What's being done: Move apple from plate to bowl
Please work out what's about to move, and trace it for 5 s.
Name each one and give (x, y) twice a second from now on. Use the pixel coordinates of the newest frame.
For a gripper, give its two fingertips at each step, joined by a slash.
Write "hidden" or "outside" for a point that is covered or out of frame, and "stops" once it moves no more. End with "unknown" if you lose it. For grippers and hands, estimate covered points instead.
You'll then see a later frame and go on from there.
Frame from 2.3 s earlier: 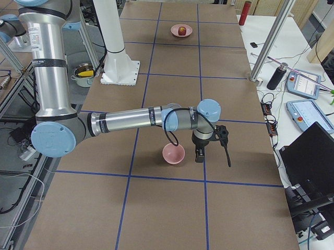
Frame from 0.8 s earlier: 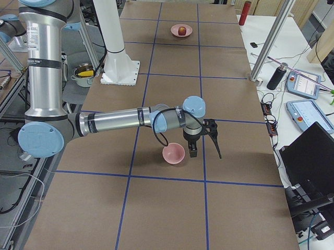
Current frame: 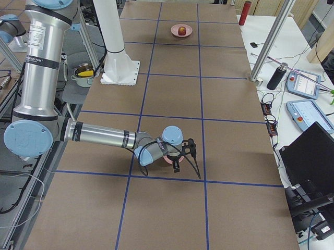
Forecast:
pink bowl: (174, 154) (183, 137) (191, 120) (200, 104) (193, 86) (187, 70) (186, 71) stops
robot's left gripper: outside outside outside outside outside outside outside outside outside outside/(190, 3) (189, 13)/(187, 17)
robot's right gripper: (173, 154)/(176, 169) (173, 162)/(173, 165) (181, 148)/(181, 148) (199, 109)/(199, 110) (193, 82)/(193, 83) (184, 77)/(184, 77) (182, 75)/(182, 79) (199, 70)/(197, 81) (214, 104)/(217, 117) (201, 145)/(206, 161) (195, 154)/(199, 171)

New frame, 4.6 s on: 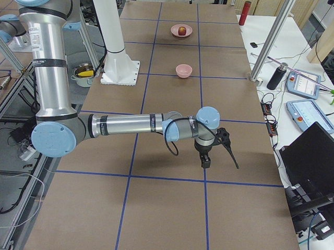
red-yellow apple: (182, 31) (182, 31) (182, 31) (182, 31) (182, 31) (182, 31) (183, 32) (184, 35) (186, 38) (186, 51) (185, 61)
robot's left gripper: (193, 1)/(190, 5) (188, 15)/(186, 19) (182, 25)/(181, 30) (181, 28)/(179, 33) (182, 29)/(180, 34) (182, 31)/(181, 36) (182, 30)/(181, 35) (185, 27)/(183, 32) (186, 36)/(186, 40) (186, 50)/(187, 55) (186, 61)/(187, 67)
robot's right gripper: (199, 149)/(204, 165) (194, 154)/(199, 171) stops

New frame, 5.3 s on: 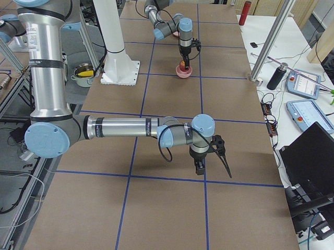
robot's left gripper: (184, 64)/(186, 70) (183, 66)/(185, 72) (183, 66)/(184, 73) (184, 64)/(185, 72) (185, 52)/(184, 59) (193, 28)/(190, 34) (189, 8)/(186, 13) outside/(183, 3) outside/(181, 0) stops

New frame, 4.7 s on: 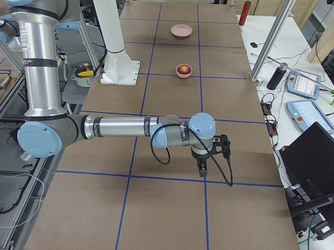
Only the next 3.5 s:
long metal reacher stick: (297, 73) (297, 73) (307, 57) (315, 41) (287, 71) (301, 84) (317, 95) (328, 104)

